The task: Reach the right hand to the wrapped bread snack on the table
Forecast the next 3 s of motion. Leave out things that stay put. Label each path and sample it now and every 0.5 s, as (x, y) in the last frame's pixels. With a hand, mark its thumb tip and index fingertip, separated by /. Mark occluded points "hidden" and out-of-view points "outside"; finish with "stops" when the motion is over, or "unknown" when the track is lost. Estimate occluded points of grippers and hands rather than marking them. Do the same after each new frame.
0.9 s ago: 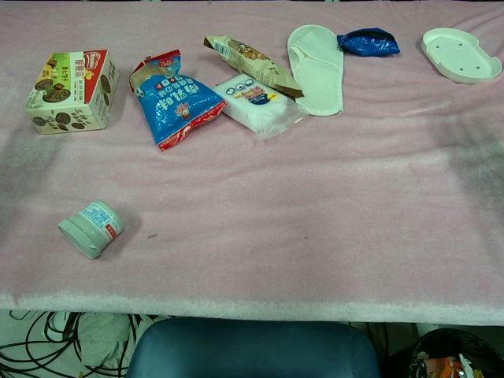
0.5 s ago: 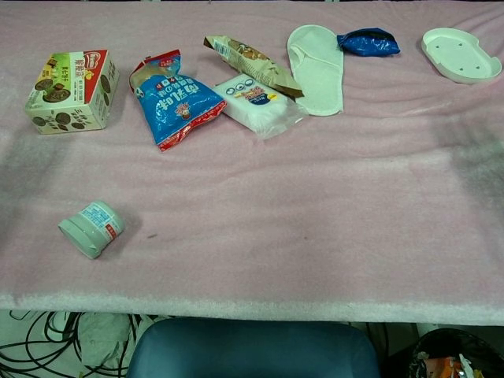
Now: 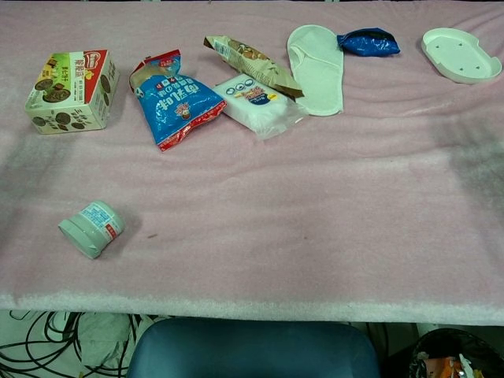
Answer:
tan wrapped bread snack: (254, 65) (254, 65) (254, 65) (254, 65) (256, 66) (251, 55) (241, 39)
white tissue pack: (259, 105) (259, 105) (259, 105) (259, 106) (258, 107) (252, 103) (246, 97)
robot hand: outside outside (279, 61)/(303, 9) (272, 69)/(287, 10) (267, 84)/(270, 26) (262, 85)/(264, 43) (252, 69)/(255, 33)

